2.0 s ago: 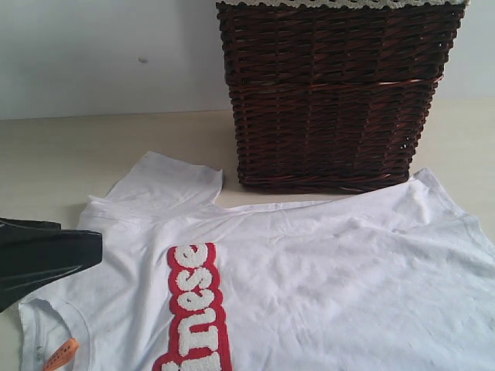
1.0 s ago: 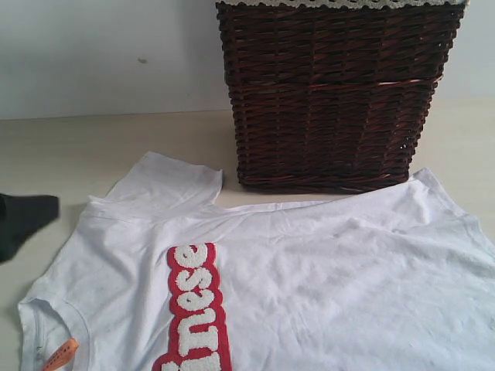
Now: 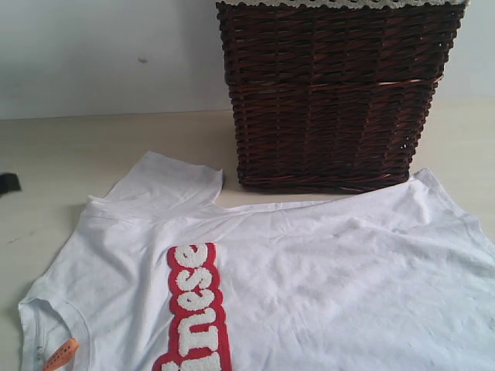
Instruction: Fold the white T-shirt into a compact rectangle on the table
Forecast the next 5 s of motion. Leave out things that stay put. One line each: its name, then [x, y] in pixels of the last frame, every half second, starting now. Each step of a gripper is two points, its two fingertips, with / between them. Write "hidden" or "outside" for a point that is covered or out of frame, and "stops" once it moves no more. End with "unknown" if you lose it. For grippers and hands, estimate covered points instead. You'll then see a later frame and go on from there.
robot's left gripper: [1, 211]/[1, 211] outside outside outside outside [45, 346]/[45, 347] [78, 313]/outside [60, 334]/outside [68, 324]/outside stops

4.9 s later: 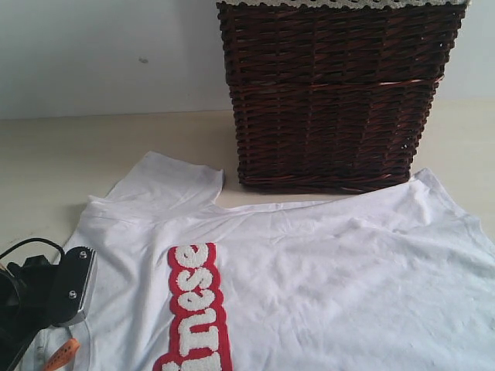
robot's right gripper: outside outside [428, 294]/[426, 273] outside outside/[492, 263] outside/[485, 259] outside/[479, 265] outside/[491, 294] outside outside outside/[483, 220]

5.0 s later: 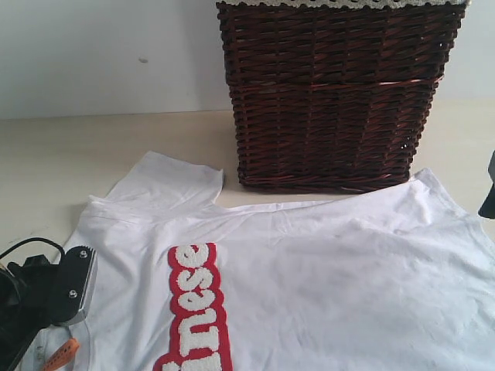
white T-shirt with red lettering: [275, 284] [275, 284] [276, 284] [278, 284] [278, 284] [278, 284] [278, 284] [278, 284] [277, 286] [276, 287] [263, 280]
robot's left gripper: [69, 323]/outside [69, 323]/outside [69, 323]/outside [69, 323]/outside [69, 323]/outside [69, 323]/outside [69, 323]/outside [72, 324]/outside [70, 352]/outside [63, 367]/outside [74, 213]/[75, 217]
robot's right gripper: outside/[483, 220] outside outside outside outside outside outside outside outside outside outside

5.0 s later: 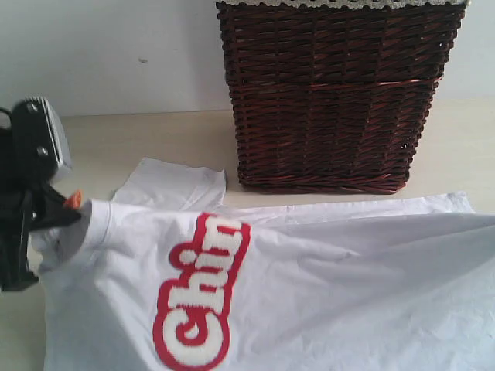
white T-shirt with red lettering: [263, 280] [209, 189] [211, 228] [217, 288] [223, 349] [220, 354] [220, 334] [234, 307] [242, 298] [247, 298] [259, 294]
robot's left gripper: [74, 213]/[75, 217] outside outside outside outside outside outside outside outside [1, 226]/[4, 228] [37, 227]/[39, 228]

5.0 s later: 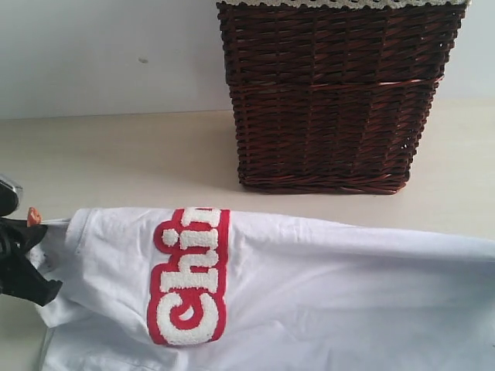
white T-shirt with red lettering: [259, 294] [247, 278] stops
robot's left gripper: [37, 227]/[39, 228] [31, 183]/[70, 208] [94, 145]/[98, 147] [171, 283]/[171, 283] [169, 262]/[169, 262] [72, 44]/[72, 44] [113, 116]/[113, 117] outside [16, 292]/[16, 292] outside outside
robot's right gripper: outside outside outside [450, 244]/[451, 242] [432, 272]/[433, 271] [440, 233]/[440, 231] [444, 193]/[444, 190] [481, 145]/[482, 142] [493, 133]/outside [493, 131]/[493, 129] [465, 186]/[466, 183]

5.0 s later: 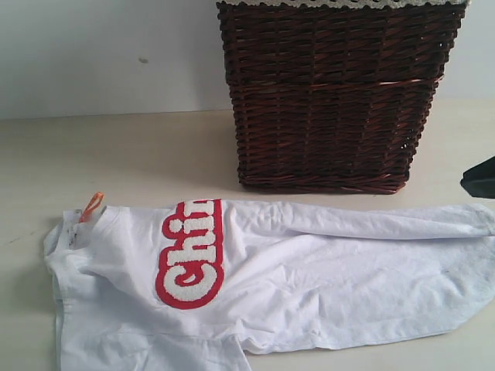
white T-shirt with red lettering: [246, 280] [246, 280] [254, 291] [261, 297] [265, 296] [268, 294] [271, 294] [271, 294] [272, 294] [271, 295] [267, 292]
robot's right gripper: [465, 186]/[466, 183] [443, 249]/[444, 247] [435, 294]/[436, 293] [464, 366]/[463, 365] [462, 303]/[462, 301] [473, 237]/[474, 236] [476, 214]/[492, 193] outside outside outside outside

